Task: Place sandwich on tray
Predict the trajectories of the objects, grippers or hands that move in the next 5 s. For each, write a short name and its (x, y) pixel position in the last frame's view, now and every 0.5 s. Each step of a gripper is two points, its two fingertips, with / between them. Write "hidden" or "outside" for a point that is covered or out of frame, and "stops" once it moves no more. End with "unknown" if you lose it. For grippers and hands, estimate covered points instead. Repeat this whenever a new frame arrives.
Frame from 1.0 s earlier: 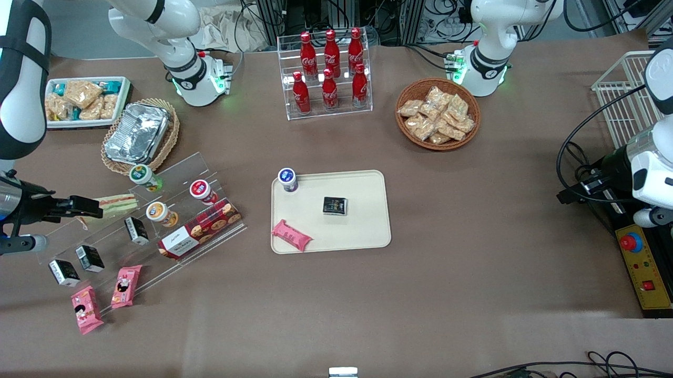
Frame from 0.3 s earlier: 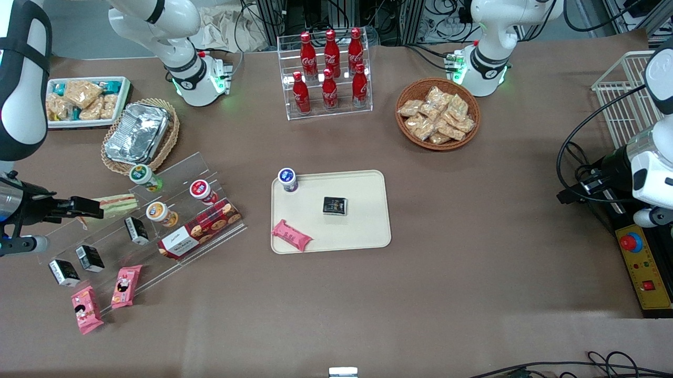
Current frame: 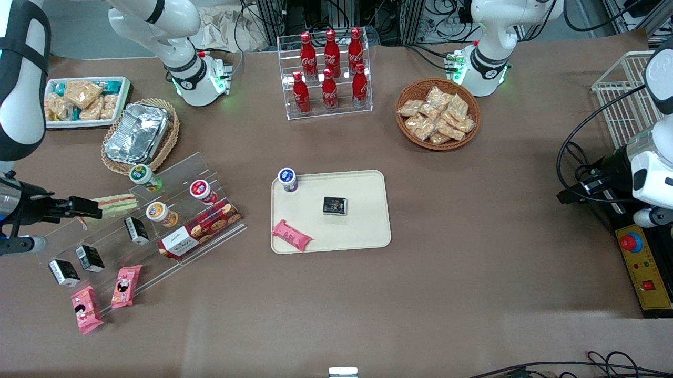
triangular sandwich: (105, 208) (105, 208) (105, 208) (105, 208) (105, 208) (105, 208) (104, 208) (87, 213) (75, 220) (142, 216) (221, 211)
gripper: (62, 219)/(100, 215) (46, 212)/(82, 217) (37, 198)/(63, 220) (52, 194)/(70, 221) (64, 196)/(79, 223) (77, 197)/(91, 223) (87, 203)/(94, 214) (69, 209)/(76, 215) (56, 215)/(66, 217) (103, 223)/(114, 220) (195, 209)/(205, 201)

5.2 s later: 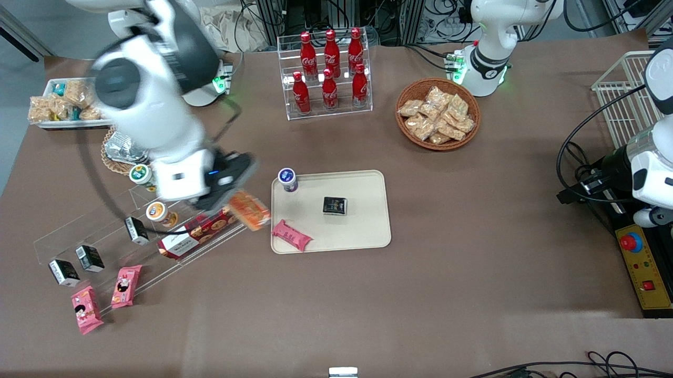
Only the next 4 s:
triangular sandwich: (247, 209) (304, 215) (330, 224) (341, 226) (346, 226) (341, 227) stops
gripper: (232, 202)/(240, 193) (284, 211)/(289, 202) (312, 222)/(315, 213) (324, 221)/(329, 213) (331, 222)/(337, 212) (321, 232)/(338, 209) (239, 231)/(269, 210) (133, 221)/(172, 209) (85, 222)/(120, 218)

